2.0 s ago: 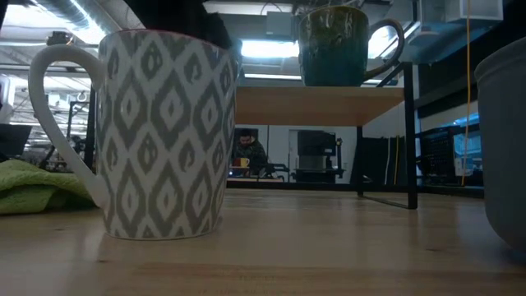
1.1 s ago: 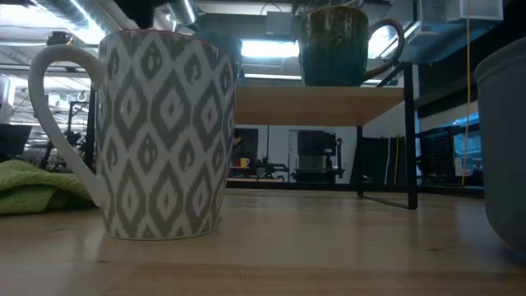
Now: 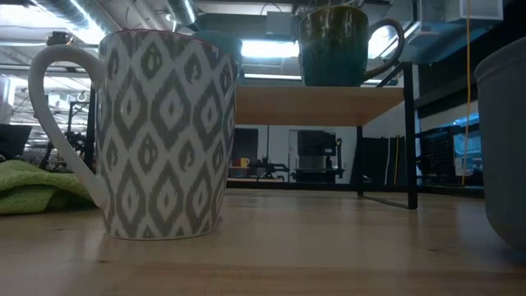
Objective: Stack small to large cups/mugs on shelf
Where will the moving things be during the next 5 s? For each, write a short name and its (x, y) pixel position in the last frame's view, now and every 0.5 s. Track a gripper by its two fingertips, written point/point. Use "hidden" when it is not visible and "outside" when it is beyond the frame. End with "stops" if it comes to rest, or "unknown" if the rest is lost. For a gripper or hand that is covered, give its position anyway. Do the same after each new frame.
white mug with gray diamond pattern: (160, 132) (160, 132) (160, 132) (160, 132) (163, 130) (141, 105) (191, 70) (218, 41) (225, 36) (234, 18) (243, 18)
robot's left gripper: outside outside outside outside (40, 4)/outside (54, 11)/outside (65, 16)/(52, 6) (95, 30)/(86, 22) (134, 43)/(128, 36) (134, 75)/(127, 69) (159, 79)/(155, 73)
robot's right gripper: outside (210, 4)/(249, 28) (201, 48)/(249, 72) (197, 88)/(246, 109) (210, 112)/(237, 123) (206, 111)/(217, 116) (239, 64)/(248, 67) (258, 29)/(266, 33) (259, 23)/(268, 26) (268, 7)/(275, 10) (276, 9)/(282, 12)

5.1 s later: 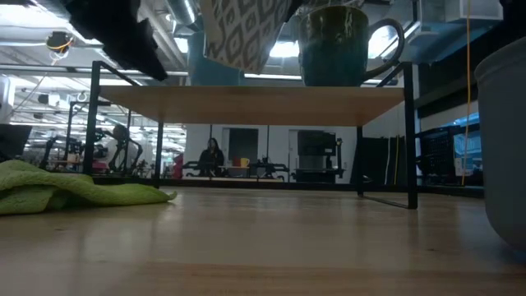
white mug with gray diamond pattern: (245, 18) (242, 18) (235, 12) (235, 12) (241, 12) (248, 15) (253, 21) (258, 29) (259, 33) (260, 37) (260, 38)
robot's left gripper: (166, 76)/(162, 71) (168, 77)/(164, 72) (169, 76)/(165, 70) (192, 93)/(190, 88) (209, 87)/(210, 83) (217, 77)/(218, 72) (218, 71)/(219, 65) (218, 62)/(219, 54) (211, 50)/(211, 42) (206, 46)/(205, 36) (225, 32)/(225, 24)
robot's right gripper: (276, 11)/(281, 13) (271, 9)/(276, 12) outside outside/(274, 0) outside (280, 7)/(285, 9) (280, 18)/(285, 20) (283, 24)/(287, 26) (282, 30)/(286, 31) (281, 32)/(286, 33) (281, 34)/(285, 36)

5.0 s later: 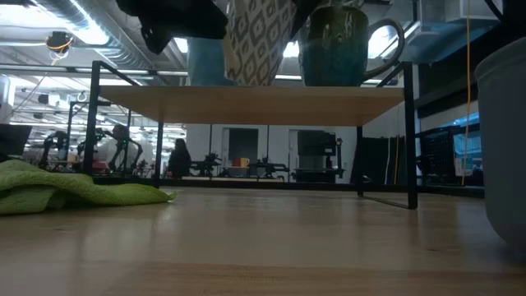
white mug with gray diamond pattern: (260, 38) (255, 38) (247, 26) (249, 7) (267, 11) (299, 35) (313, 63) (306, 78) (308, 74) (282, 67) (270, 29)
robot's left gripper: (225, 32)/(225, 24) (230, 37)/(231, 30) (222, 50)/(222, 44) (210, 39)/(210, 31) (195, 31)/(193, 22) (184, 21)/(183, 12) (175, 37)/(173, 29) (169, 35)/(166, 26) (165, 36)/(161, 25) (158, 45)/(154, 34) (158, 57)/(155, 48)
robot's right gripper: (281, 34)/(285, 36) (275, 35)/(279, 37) (274, 18)/(279, 20) outside outside (340, 27)/(349, 30) (352, 41)/(364, 45) (346, 59)/(358, 62) (354, 53)/(368, 56) (313, 47)/(325, 51) outside

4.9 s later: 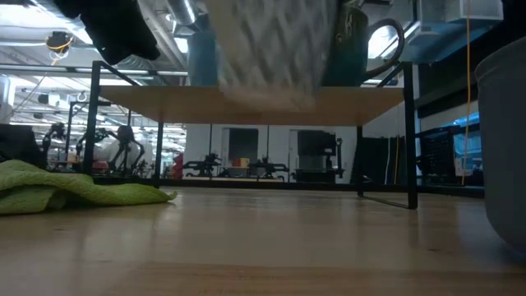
white mug with gray diamond pattern: (275, 33) (249, 12) (226, 8) (213, 5) (240, 7) (263, 13) (275, 25) (284, 30) (295, 30) (305, 30) (303, 23)
robot's left gripper: (156, 55)/(152, 46) (165, 64)/(163, 55) (170, 67)/(167, 59) (171, 66)/(168, 59) (170, 66)/(166, 59) (171, 78)/(167, 71) (193, 76)/(193, 69) (202, 78)/(206, 69) (209, 71)/(214, 62) (215, 64)/(219, 55) (189, 83)/(192, 75)
robot's right gripper: outside/(323, 4) outside outside outside outside outside (281, 2)/(280, 9) (283, 13)/(282, 19) (287, 8)/(284, 13) (287, 12)/(283, 17) (285, 7)/(282, 13)

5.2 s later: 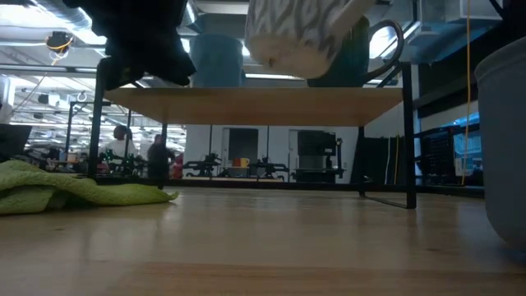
white mug with gray diamond pattern: (302, 21) (298, 24) (266, 17) (266, 13) (297, 28) (308, 76) (312, 89) (302, 103) (292, 116) (283, 128) (281, 132)
robot's left gripper: (185, 80)/(189, 72) (183, 35)/(186, 26) (172, 26)/(174, 16) (171, 32)/(173, 22) (128, 23)/(129, 12) (92, 6)/outside (90, 11)/outside (93, 11)/outside (93, 12)/(92, 0) (90, 10)/outside (89, 8)/outside
robot's right gripper: outside outside/(281, 1) outside outside (285, 4)/(283, 14) (299, 69)/(299, 78) (305, 87)/(305, 95) (293, 98)/(295, 105) (282, 103)/(285, 109) (281, 111)/(285, 118) (280, 94)/(287, 108)

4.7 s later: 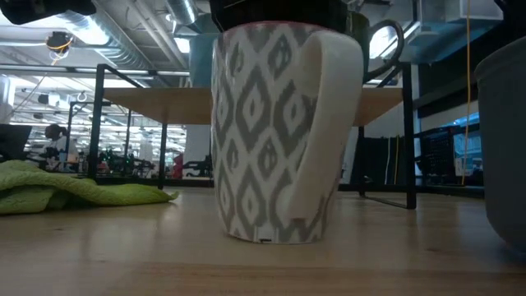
robot's left gripper: (90, 10)/outside (89, 8)/outside (90, 3)/outside (88, 9)/outside (75, 33)/(70, 24) (60, 55)/(50, 49) (10, 67)/outside (59, 65)/(49, 58) (62, 66)/(53, 59) stops
robot's right gripper: (283, 103)/(289, 114) (267, 58)/(275, 75) outside outside (310, 21)/(319, 25) (321, 20)/(327, 25) (379, 30)/(385, 34) (373, 25)/(379, 30) (356, 16)/(362, 22) (349, 37)/(355, 42) (345, 50)/(351, 54)

